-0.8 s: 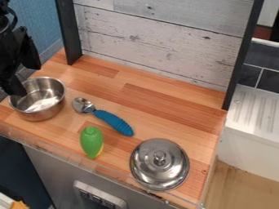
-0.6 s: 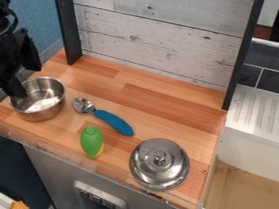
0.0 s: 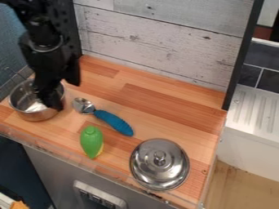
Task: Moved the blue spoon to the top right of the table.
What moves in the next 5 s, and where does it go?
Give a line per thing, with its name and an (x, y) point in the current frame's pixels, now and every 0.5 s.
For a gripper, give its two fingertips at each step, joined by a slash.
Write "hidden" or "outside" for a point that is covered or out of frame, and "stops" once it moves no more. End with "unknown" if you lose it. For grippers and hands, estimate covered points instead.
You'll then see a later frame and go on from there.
spoon with blue handle: (103, 116) (103, 116) (103, 116) (104, 117) (111, 110) (126, 88) (149, 76) (169, 83) (175, 90) (175, 93) (175, 93)
black robot gripper: (58, 109)/(76, 84) (88, 116)/(107, 95) (98, 124)/(117, 105) (102, 127)/(117, 113) (108, 118)/(118, 108) (125, 96)/(133, 87) (148, 84)/(155, 75) (170, 91)/(175, 81) (176, 98)/(182, 89) (175, 103)/(181, 91) (174, 105)/(184, 89)

